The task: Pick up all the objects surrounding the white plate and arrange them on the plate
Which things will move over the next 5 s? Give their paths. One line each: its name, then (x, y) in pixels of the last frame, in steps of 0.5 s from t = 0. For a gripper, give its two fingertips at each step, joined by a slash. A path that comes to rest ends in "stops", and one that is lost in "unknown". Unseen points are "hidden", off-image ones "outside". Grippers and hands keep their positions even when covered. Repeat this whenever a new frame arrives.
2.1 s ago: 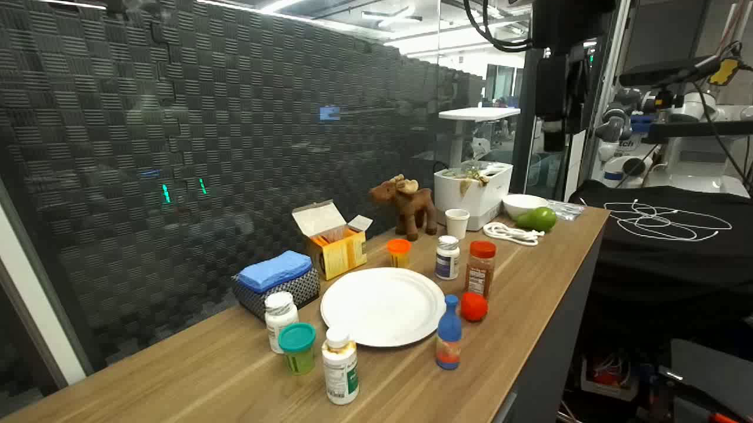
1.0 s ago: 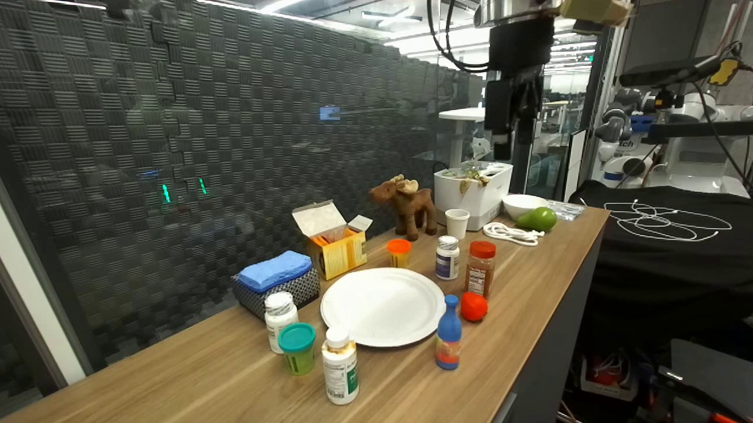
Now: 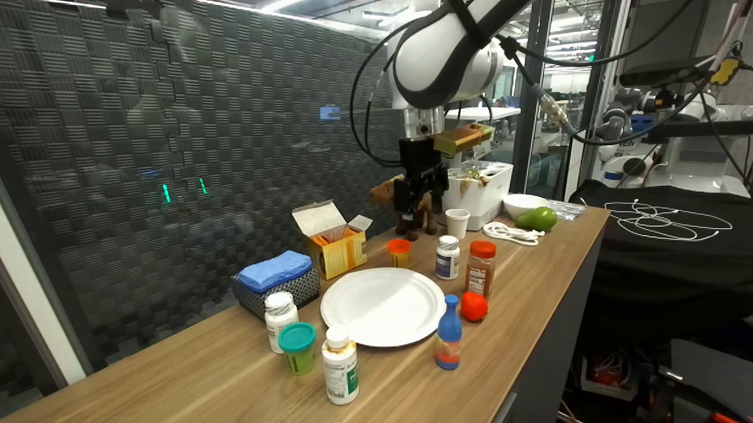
yellow tub with orange lid: (399, 253) (399, 253) (399, 253) (398, 253) (394, 255) (379, 262) (369, 269) (370, 275) stops
gripper: (438, 214)/(415, 230) (424, 231)/(401, 247) (414, 238)/(391, 252) (409, 250)/(394, 260) (408, 243)/(396, 251) (384, 235)/(371, 244) (384, 267)/(372, 279) (386, 271)/(374, 282) (383, 271)/(371, 283) (384, 262)/(366, 281) (406, 209)/(384, 225)

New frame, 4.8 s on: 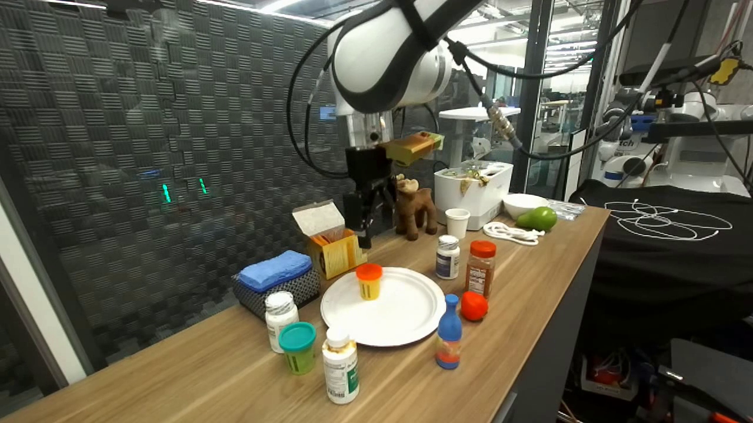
white bottle with blue label: (447, 257) (447, 257) (447, 257) (447, 257) (438, 250) (427, 240) (418, 246) (409, 258) (400, 271) stops
gripper: (389, 229)/(368, 248) (438, 208)/(416, 222) (460, 223)/(437, 236) (464, 236)/(442, 250) (459, 247)/(448, 254) (448, 234)/(437, 242) (424, 223)/(413, 232) (422, 244)/(411, 252) (414, 256)/(403, 264) (413, 260)/(400, 270) (399, 233)/(374, 248)

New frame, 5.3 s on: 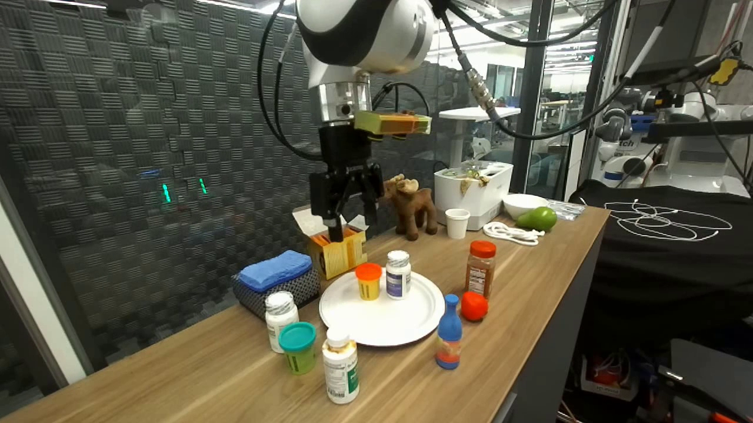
white pill bottle with wide cap: (282, 322) (282, 322) (282, 322) (285, 321) (288, 303) (290, 273) (312, 262) (350, 269) (351, 274) (351, 285) (349, 291)
gripper: (372, 226)/(341, 241) (335, 260)/(294, 280) (310, 285)/(264, 310) (309, 284)/(267, 312) (299, 297)/(276, 313) (292, 267)/(269, 280) (322, 240)/(301, 251) (358, 256)/(339, 267) (358, 260)/(339, 270) (359, 271)/(340, 282) (356, 275)/(337, 287)

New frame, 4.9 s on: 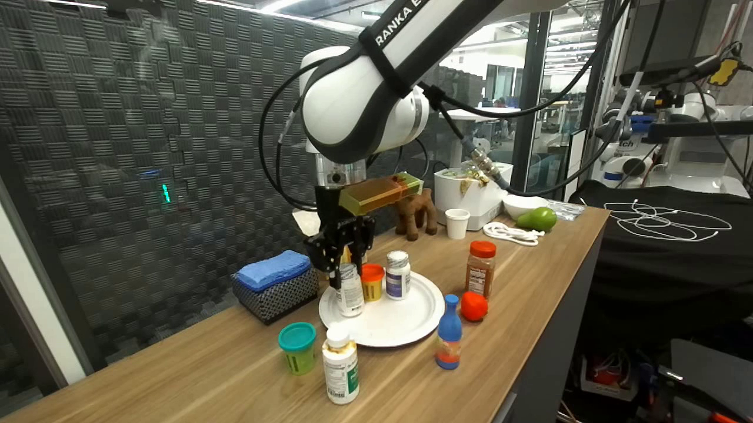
green tub with teal lid: (299, 349) (299, 349) (299, 349) (299, 349) (299, 349) (299, 349) (299, 349) (299, 349) (299, 348) (300, 343) (291, 328)
gripper: (357, 275)/(338, 287) (355, 274)/(328, 291) (344, 216)/(305, 234) (360, 198)/(321, 214) (361, 214)/(315, 233) (350, 266)/(293, 298) (337, 300)/(284, 335) (321, 308)/(270, 341) (323, 321)/(271, 354) (317, 333)/(288, 351) (307, 318)/(273, 335)

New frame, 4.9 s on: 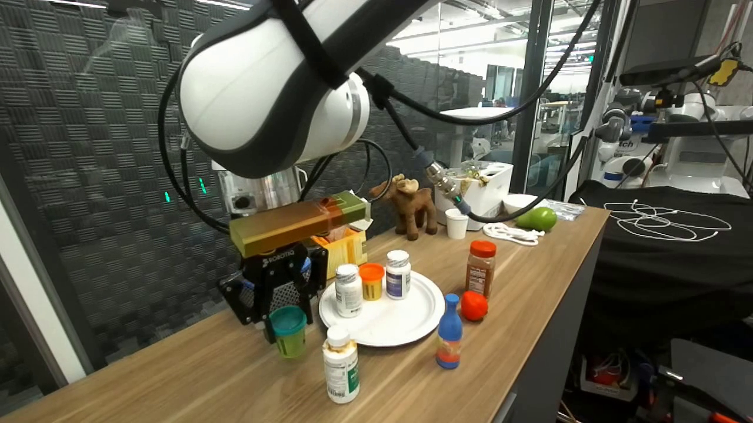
green tub with teal lid: (288, 331) (315, 314) (349, 312) (363, 312) (373, 312) stops
white bottle with green label: (340, 365) (340, 365) (340, 365) (340, 365) (340, 365) (340, 365) (340, 365) (340, 365) (340, 364) (341, 353) (341, 343)
gripper: (307, 322)/(274, 339) (333, 304)/(300, 317) (364, 304)/(334, 313) (382, 301)/(352, 307) (388, 307)/(358, 312) (387, 308)/(352, 314) (385, 304)/(329, 314) (373, 314)/(308, 329) (374, 324)/(307, 340) (355, 334)/(325, 341) (349, 333)/(327, 338)

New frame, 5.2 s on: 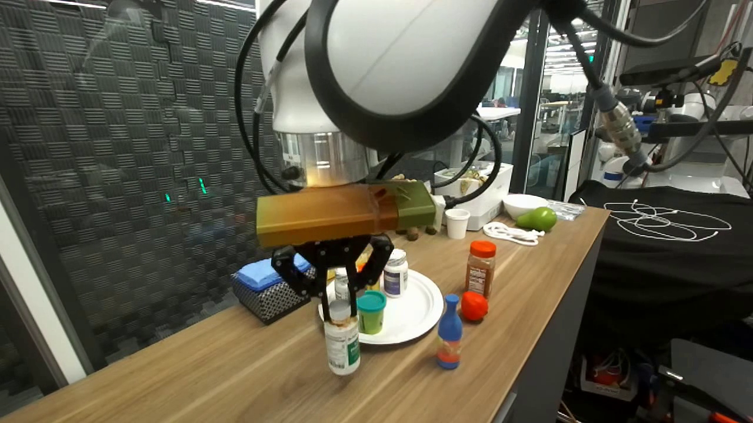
white bottle with green label: (341, 338) (370, 270) (400, 263) (402, 273) (396, 286) (382, 286) (372, 285) stops
gripper: (350, 310)/(328, 314) (381, 238)/(360, 238) (413, 244)/(396, 243) (411, 255)/(395, 254) (406, 269)/(390, 268) (390, 266)/(374, 266) (380, 268)/(364, 267) (377, 267)/(357, 267) (392, 262)/(344, 261) (433, 258)/(380, 258) (495, 264)/(437, 262)

